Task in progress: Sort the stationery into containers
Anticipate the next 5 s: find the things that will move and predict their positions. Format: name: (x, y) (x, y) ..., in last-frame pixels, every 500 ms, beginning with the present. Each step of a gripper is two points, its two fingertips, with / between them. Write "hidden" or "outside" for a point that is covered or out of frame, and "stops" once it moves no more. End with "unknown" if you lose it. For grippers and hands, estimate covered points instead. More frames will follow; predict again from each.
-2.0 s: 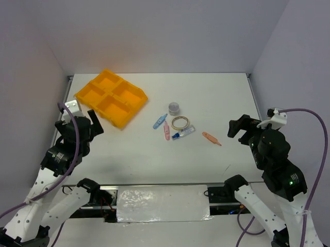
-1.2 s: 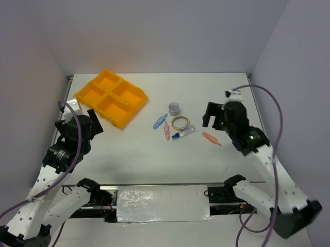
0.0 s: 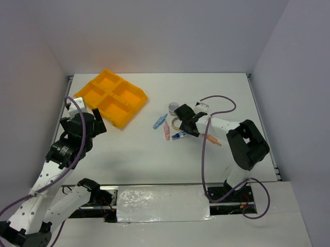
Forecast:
clear bottle with blue cap: (184, 133) (186, 136) (183, 137) (171, 136) (165, 140) (163, 142) (153, 132) (132, 109) (103, 83) stops
robot's left gripper: (79, 127)/(99, 121) (80, 127)/(99, 121) (101, 124)/(119, 123) (157, 137)/(164, 143) (167, 140)/(171, 146) (168, 141)/(170, 144) (159, 140)/(163, 142) (117, 86)/(123, 83) (102, 85)/(107, 81) (104, 80)/(108, 76) (100, 83)/(107, 76)
robot's right gripper: (187, 128)/(195, 132) (189, 131)/(194, 134) (185, 130)/(191, 133) (167, 126)/(171, 126) (160, 131)/(162, 129) (157, 132)/(159, 129) (169, 125)/(178, 121) (186, 125)/(197, 126) (179, 135)/(190, 133) (175, 137)/(186, 135) (174, 138)/(185, 135)

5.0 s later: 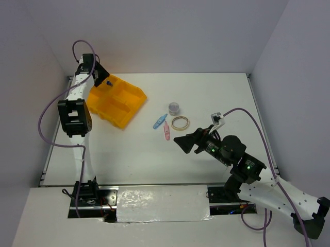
beige tape roll: (180, 123) (180, 123) (180, 123) (180, 123) (180, 123) (179, 123) (178, 126) (169, 129) (168, 128) (167, 128) (128, 102)
robot's left gripper: (100, 83)/(107, 76) (92, 74)/(102, 63) (111, 99)/(127, 92) (97, 130)/(115, 128) (100, 129)/(118, 128) (101, 130)/(119, 129) (101, 130)/(119, 129) (136, 128)/(150, 130) (158, 130)/(168, 133) (163, 130)/(166, 130) (134, 108)/(138, 107)
robot's right gripper: (174, 138)/(185, 135) (174, 138)/(185, 135) (181, 133)/(197, 133) (193, 128)/(204, 130) (185, 124)/(194, 126) (184, 125)/(188, 126) (186, 126)/(186, 126) (177, 128)/(177, 128) (175, 126)/(175, 126) (174, 127)/(174, 127) (179, 122)/(194, 123)

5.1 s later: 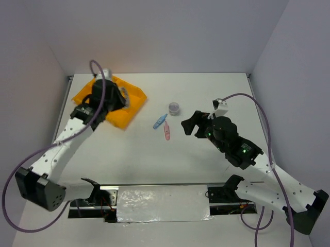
beige tape roll: (122, 98) (90, 95) (90, 97) stops
small round clear jar: (174, 109) (174, 109) (174, 109) (174, 109) (174, 109) (174, 109) (173, 108) (167, 104) (143, 91) (129, 93) (126, 94)
robot's left gripper: (120, 101)/(124, 100) (86, 96)/(89, 93) (83, 99)/(93, 88) (71, 76)/(85, 64) (88, 120)/(105, 114) (92, 119)/(109, 114) (94, 119)/(111, 115) (95, 119)/(111, 115) (95, 119)/(112, 115) stops
robot's right gripper: (182, 122)/(197, 123) (183, 134)/(198, 133) (183, 135)/(197, 134) (179, 137)/(193, 135) (175, 119)/(191, 118) (167, 109)/(182, 106) (170, 110)/(181, 108) (165, 108)/(176, 106) (139, 90)/(150, 89) (125, 93)/(135, 93) (121, 94)/(132, 93)

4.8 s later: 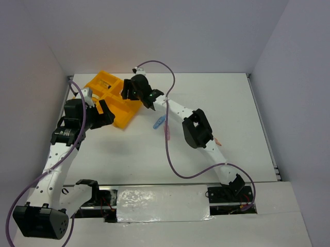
blue highlighter: (160, 121) (160, 121) (160, 121) (160, 121) (160, 121) (160, 121) (160, 121) (157, 121) hidden (158, 130) (163, 130)
robot's left gripper: (97, 119)/(114, 115) (97, 119)/(114, 115) (98, 119)/(114, 115) (119, 117)/(135, 116) (143, 118)/(156, 120) (149, 119)/(159, 122) (151, 121)/(160, 125) (153, 124)/(157, 125) (149, 138)/(153, 139) (151, 137)/(156, 139) (156, 138)/(160, 140)
robot's right gripper: (122, 95)/(132, 94) (122, 92)/(133, 92) (131, 96)/(144, 95) (173, 114)/(187, 113) (194, 136)/(205, 135) (189, 144)/(199, 142) (186, 146)/(196, 144) (186, 146)/(196, 144) (184, 145)/(193, 143) (173, 137)/(181, 137) (168, 136)/(175, 139)

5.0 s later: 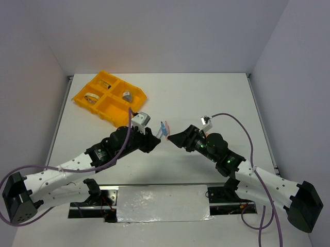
blue highlighter: (163, 130) (165, 132) (167, 135) (167, 135) (166, 135) (164, 136) (162, 135) (161, 133) (160, 133) (159, 134) (158, 139)
robot's left gripper: (156, 138)/(160, 140) (158, 140)/(161, 143) (161, 144)/(164, 147) (161, 143)/(164, 146) (160, 143)/(162, 146) (158, 144)/(160, 147) (158, 142)/(160, 146) (157, 141)/(159, 144) (156, 141)/(159, 144) (156, 141)/(158, 144) (155, 146)/(158, 149)
robot's right gripper: (168, 137)/(175, 139) (170, 138)/(171, 144) (177, 136)/(172, 144) (171, 135)/(166, 144) (171, 132)/(165, 140) (169, 131)/(163, 139) (167, 132)/(161, 141) (166, 130)/(160, 139) (167, 131)/(161, 139) (167, 130)/(162, 137) (167, 123)/(161, 130)

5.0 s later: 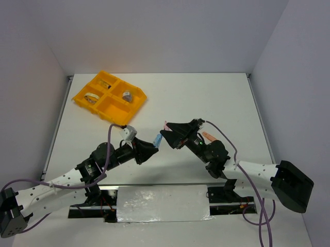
robot's left gripper: (155, 145)/(158, 148) (154, 146)/(157, 149) (154, 144)/(156, 147) (154, 143)/(157, 146) (153, 144)/(156, 147) (150, 140)/(158, 146) (151, 136)/(159, 143) (156, 139)/(161, 145) (156, 142)/(161, 149) (152, 141)/(158, 147) (159, 144)/(161, 149)
robot's right gripper: (167, 123)/(161, 130) (169, 124)/(165, 130) (164, 120)/(169, 120) (159, 131)/(166, 129) (156, 132)/(161, 131) (157, 130)/(158, 129) (159, 127)/(160, 126) (155, 133)/(156, 132) (154, 135)/(155, 134) (158, 132)/(159, 130) (159, 133)/(160, 132)

